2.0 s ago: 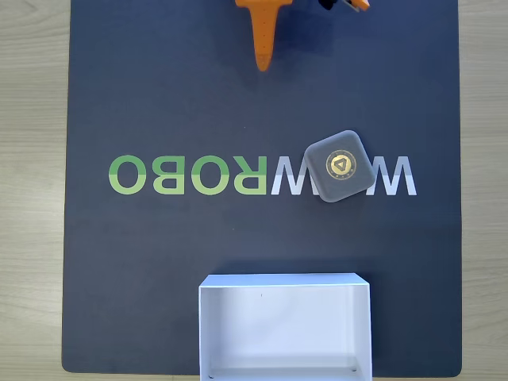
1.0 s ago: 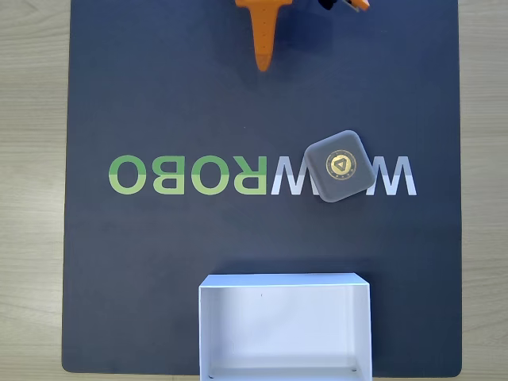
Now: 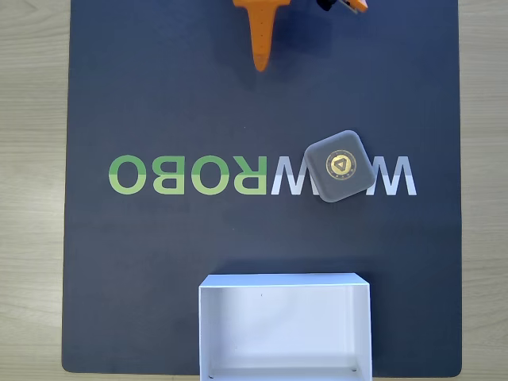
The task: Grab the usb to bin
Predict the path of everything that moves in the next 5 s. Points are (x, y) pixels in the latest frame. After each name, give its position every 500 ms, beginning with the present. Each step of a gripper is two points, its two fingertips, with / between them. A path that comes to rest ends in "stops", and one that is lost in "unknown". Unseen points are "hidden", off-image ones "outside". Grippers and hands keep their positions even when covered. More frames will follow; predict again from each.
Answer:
gripper: (259, 47)/(265, 58) (259, 47)/(265, 58) (259, 54)/(264, 65) (262, 116)/(269, 132) (322, 120)/(335, 139) (320, 128)/(341, 155) (315, 105)/(362, 161) (309, 101)/(349, 151) (317, 126)/(357, 171) (319, 130)/(359, 175) (319, 135)/(346, 166)

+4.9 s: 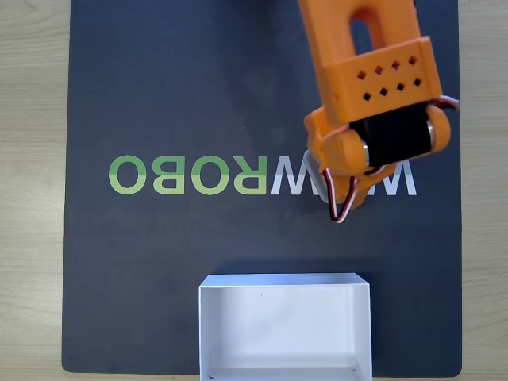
gray square case with gold emblem: (339, 171) (309, 127) (280, 83) (267, 144) (279, 281) (274, 333) (266, 344) (279, 338) (273, 337) stops
gripper: (319, 135)/(346, 166) (334, 131)/(371, 170) (263, 51)/(303, 99) (230, 44)/(264, 92) (265, 228)/(294, 290) (269, 311)/(289, 369) (259, 300)/(274, 352) (266, 300)/(284, 359) (282, 302)/outside (282, 292)/(284, 297) (271, 99)/(273, 103)

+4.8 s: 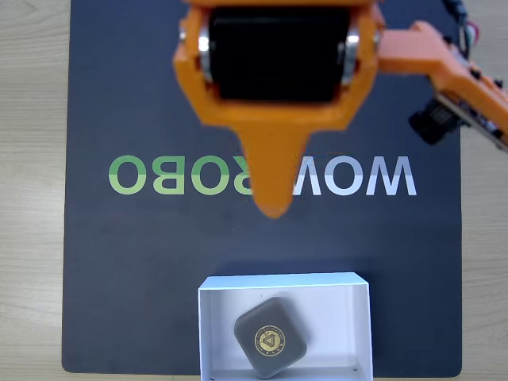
gripper: (278, 186)/(280, 191) (264, 35)/(266, 39) (251, 51)/(253, 53) (246, 47)/(247, 49) stops

